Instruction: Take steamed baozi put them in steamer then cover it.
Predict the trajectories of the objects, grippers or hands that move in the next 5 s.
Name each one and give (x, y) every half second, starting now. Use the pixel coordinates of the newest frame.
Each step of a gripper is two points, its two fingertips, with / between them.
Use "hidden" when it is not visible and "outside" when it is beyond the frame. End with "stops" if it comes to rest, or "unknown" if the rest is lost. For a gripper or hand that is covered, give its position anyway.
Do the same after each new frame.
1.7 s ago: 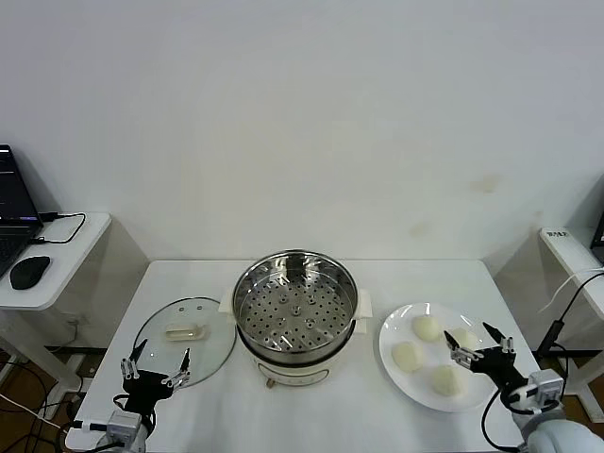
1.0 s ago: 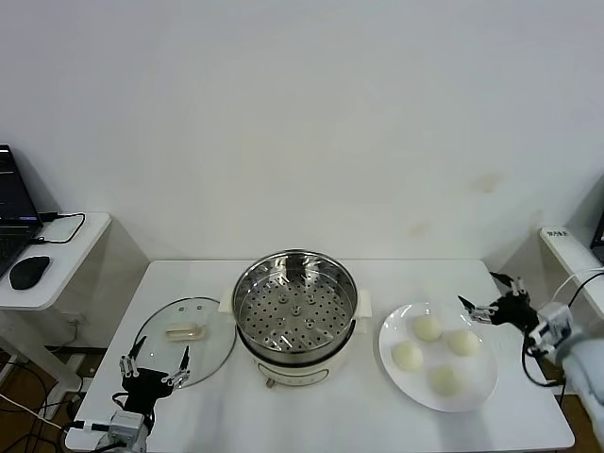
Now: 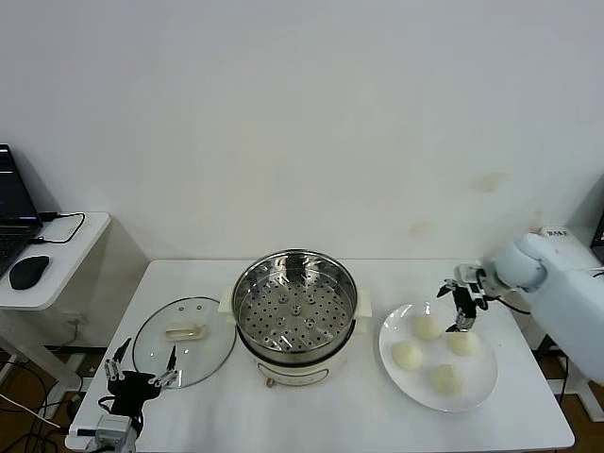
white baozi: (427, 327) (427, 327) (427, 327) (427, 327) (407, 299) (387, 270) (364, 249) (332, 255) (300, 261) (295, 271) (294, 277)
robot's left gripper: (131, 338)/(175, 345) (128, 342)/(172, 350) (130, 348)/(173, 355) (129, 350)/(172, 357) (132, 350)/(175, 357) (130, 346)/(173, 354) (125, 346)/(170, 352) (123, 348)/(169, 354) (122, 350)/(168, 356) (124, 352)/(169, 358) (127, 354)/(171, 360)
robot's right gripper: (437, 301)/(445, 333) (428, 309)/(437, 340) (429, 313)/(437, 342) (426, 316)/(432, 342) (431, 313)/(435, 330) (409, 267)/(413, 285) (346, 236)/(353, 255) (302, 245)/(317, 260) (290, 261)/(310, 271) (281, 274)/(301, 280) (288, 277)/(308, 282)

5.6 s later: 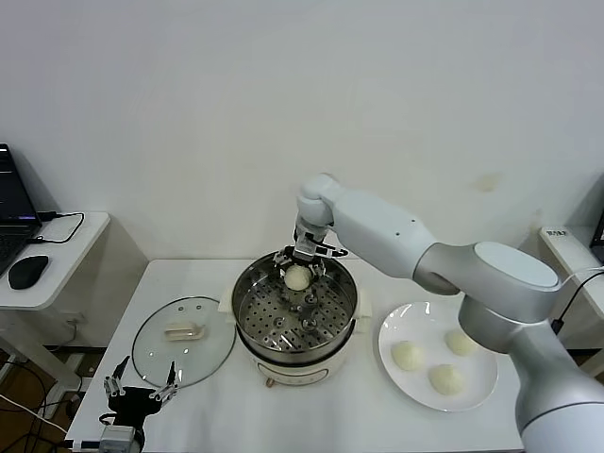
white baozi: (407, 356) (407, 356) (407, 356) (407, 356) (407, 356) (407, 356) (407, 356) (407, 356) (409, 349) (414, 331) (390, 279)
robot's left gripper: (129, 355)/(173, 361) (131, 351)/(176, 357) (133, 349)/(179, 356) (131, 349)/(177, 356) (137, 352)/(182, 360) (137, 356)/(181, 363) (140, 358)/(183, 366) (140, 361)/(183, 368) (142, 361)/(184, 368) (141, 359)/(184, 366) (137, 357)/(180, 364)
robot's right gripper: (281, 273)/(313, 284) (290, 246)/(318, 270) (354, 238)/(367, 273) (405, 280)/(413, 315) (414, 319)/(421, 353) (413, 334)/(419, 368) (411, 340)/(416, 373) (410, 342)/(415, 375) (409, 345)/(412, 368) (418, 318)/(421, 340) (392, 259)/(396, 281)

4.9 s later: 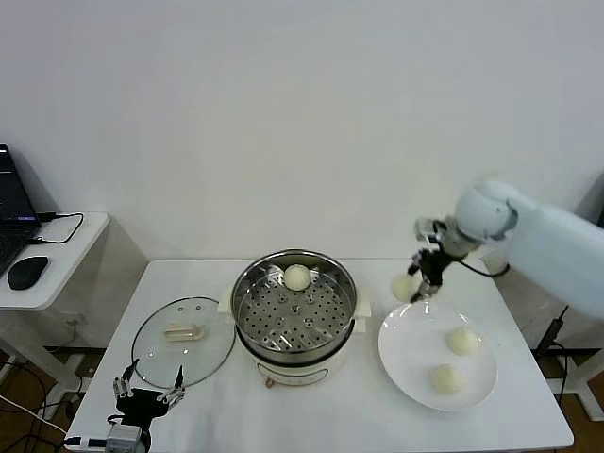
white baozi: (406, 288) (347, 253) (293, 272) (267, 296) (259, 304) stops
robot's left gripper: (138, 358)/(181, 365) (132, 353)/(176, 360) (131, 353)/(175, 360) (131, 354)/(175, 360) (134, 355)/(178, 361) (137, 354)/(181, 360) (139, 356)/(182, 363) (140, 364)/(184, 371) (140, 369)/(183, 376) stops
robot's right gripper: (405, 272)/(408, 294) (343, 243)/(347, 266) (289, 269)/(293, 291) (265, 291)/(270, 312) (261, 294)/(266, 319) (279, 271)/(286, 305) (371, 263)/(382, 299) (435, 318)/(448, 354) (447, 344)/(461, 380) (446, 355)/(459, 391) (444, 362)/(456, 397)

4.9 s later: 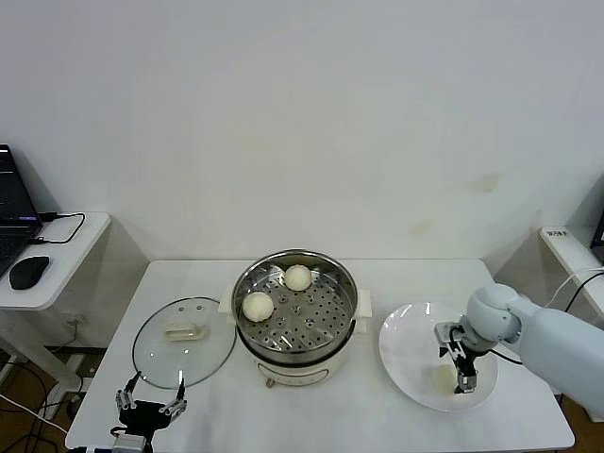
white baozi: (446, 379) (446, 379) (451, 375) (414, 347) (367, 313) (320, 279) (303, 293) (294, 319) (291, 330) stops
robot's left gripper: (141, 371)/(183, 378) (141, 371)/(183, 378) (143, 372)/(184, 379) (140, 367)/(183, 373) (130, 363)/(173, 368) (117, 361)/(163, 364) (116, 359)/(162, 362) (121, 359)/(165, 361) (123, 359)/(168, 362) (125, 356)/(169, 359) (135, 353)/(179, 358)
robot's right gripper: (444, 360)/(456, 395) (445, 365)/(457, 401) (450, 367)/(458, 393) (443, 331)/(449, 357) (386, 262)/(394, 287) (308, 259)/(328, 280) (286, 291)/(312, 304) (281, 320)/(308, 329) (278, 325)/(309, 335) (286, 282)/(319, 303) (370, 255)/(386, 288)

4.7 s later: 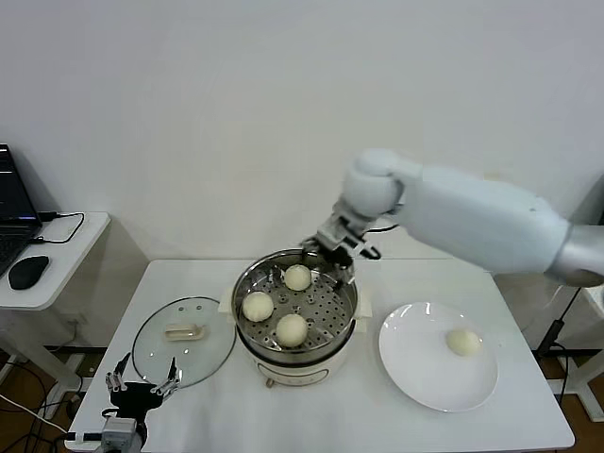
white baozi: (462, 342) (462, 342) (462, 342) (462, 342) (462, 342) (462, 342) (465, 336) (460, 326) (419, 293) (361, 265) (316, 270)
robot's left gripper: (129, 352)/(173, 357) (140, 354)/(183, 360) (138, 361)/(181, 367) (137, 363)/(179, 369) (137, 366)/(178, 372) (136, 368)/(178, 374) (138, 368)/(179, 374) (135, 367)/(176, 372) (126, 358)/(169, 364) (118, 351)/(162, 357) (118, 349)/(162, 355)
robot's right gripper: (310, 262)/(337, 291) (406, 265)/(418, 299) (451, 299)/(461, 332) (467, 316)/(476, 349) (462, 324)/(472, 356) (458, 327)/(467, 359) (461, 329)/(468, 354) (462, 321)/(467, 345) (418, 282)/(422, 306) (353, 245)/(358, 268) (314, 261)/(320, 283)

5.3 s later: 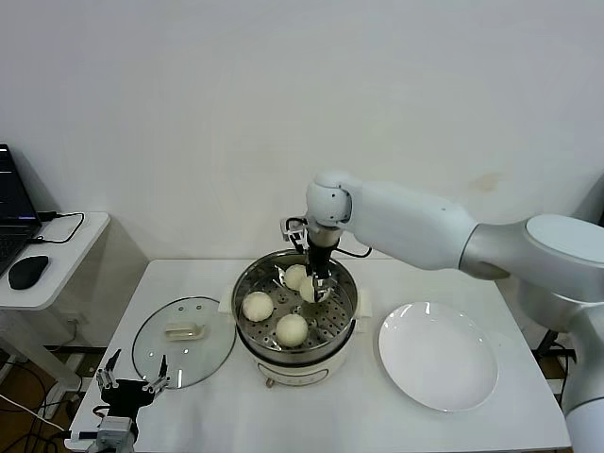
robot's left gripper: (120, 348)/(164, 354) (122, 349)/(166, 355) (124, 349)/(168, 355) (123, 344)/(167, 347) (120, 329)/(165, 336) (148, 315)/(176, 336) (158, 318)/(169, 343) (160, 313)/(168, 338) (167, 310)/(175, 335) (170, 306)/(180, 330) (169, 302)/(180, 324)
robot's right gripper: (312, 280)/(318, 302) (316, 291)/(322, 313) (319, 282)/(327, 312) (320, 237)/(319, 271) (383, 190)/(358, 216) (446, 244)/(414, 257) (469, 271)/(435, 281) (484, 284)/(449, 292) (494, 290)/(459, 296) (497, 294)/(461, 300) (498, 298)/(463, 304)

